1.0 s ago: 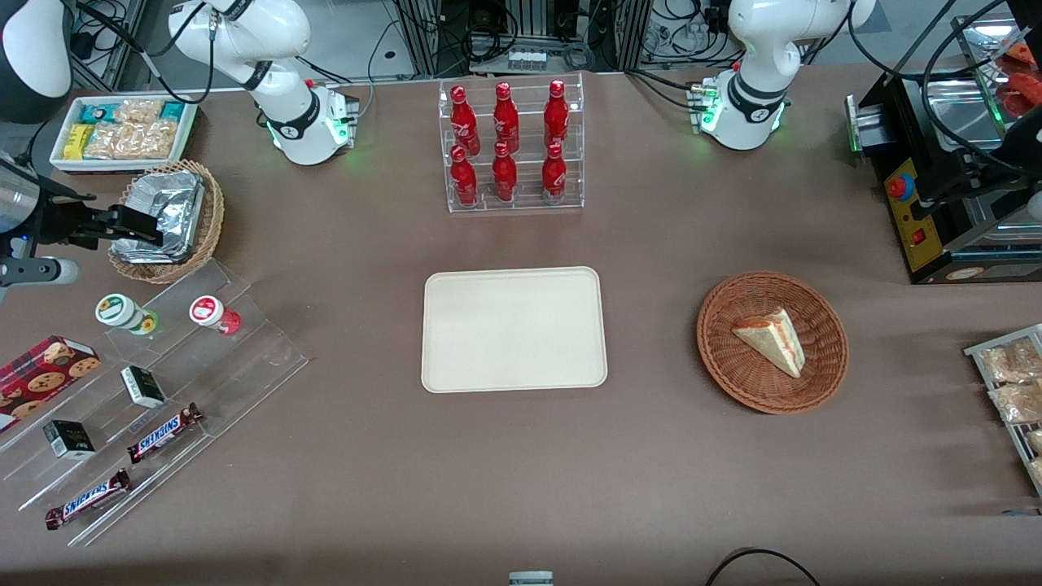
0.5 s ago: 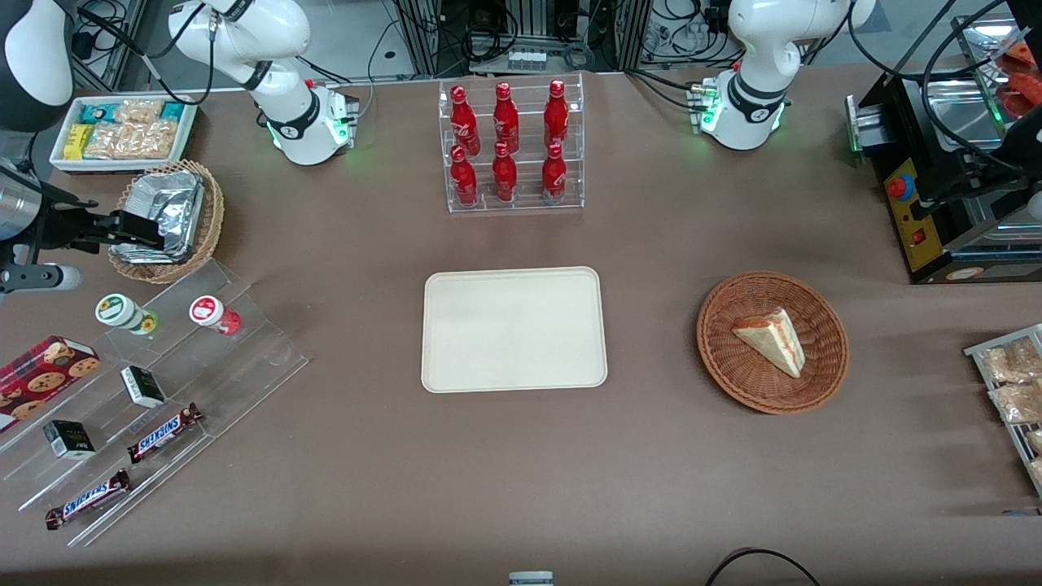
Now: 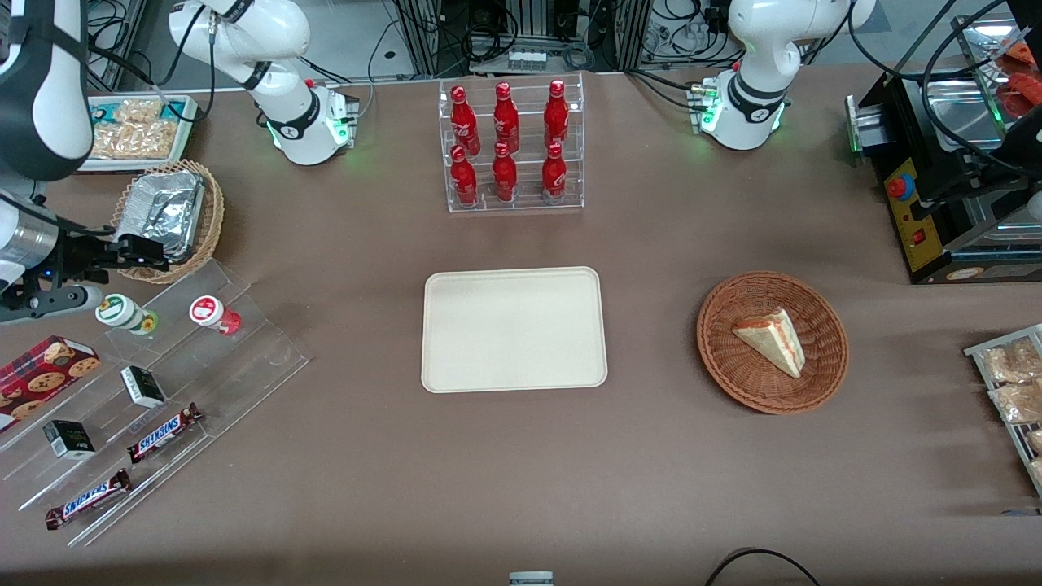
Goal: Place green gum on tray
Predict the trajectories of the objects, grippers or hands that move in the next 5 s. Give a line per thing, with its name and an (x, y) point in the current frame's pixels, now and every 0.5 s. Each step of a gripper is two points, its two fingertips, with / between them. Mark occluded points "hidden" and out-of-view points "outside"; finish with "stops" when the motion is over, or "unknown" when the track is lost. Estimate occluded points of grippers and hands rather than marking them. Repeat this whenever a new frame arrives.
gripper: (110, 276)/(166, 266) (93, 307)/(142, 277) (84, 319)/(129, 284) (77, 323)/(121, 289) (93, 325)/(135, 291) (109, 321)/(134, 300) (101, 323)/(128, 300) (171, 311)/(200, 292) (286, 288)/(318, 278) (394, 274)/(425, 272) (455, 290)/(483, 293)

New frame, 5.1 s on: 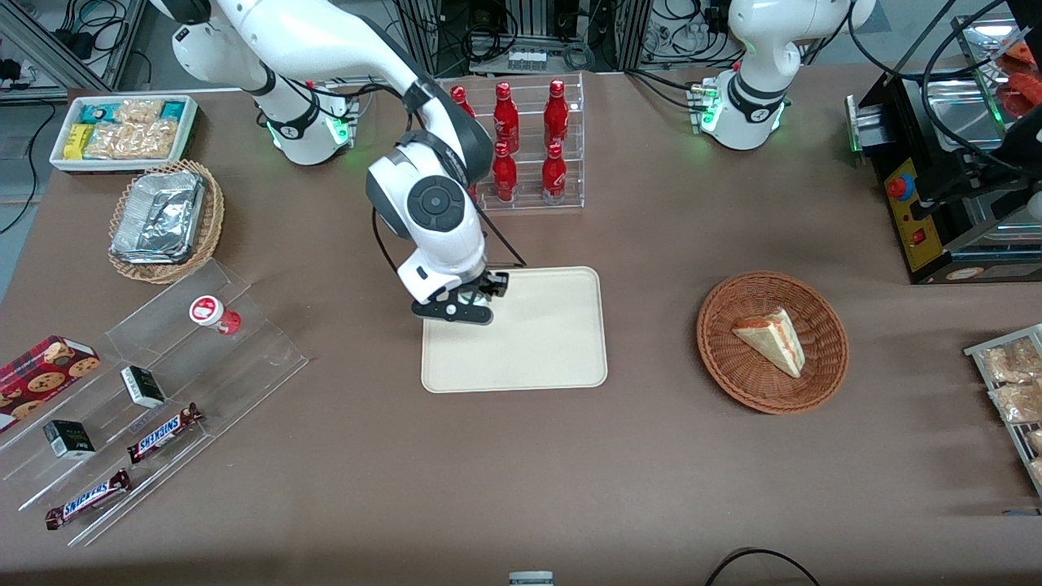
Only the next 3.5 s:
gripper: (460, 293)/(489, 296) (485, 306)/(512, 310) (497, 309)/(523, 313) (496, 314)/(522, 318) (490, 314)/(532, 320) (468, 308)/(515, 310) (382, 295)/(434, 289) (309, 299)/(363, 287)

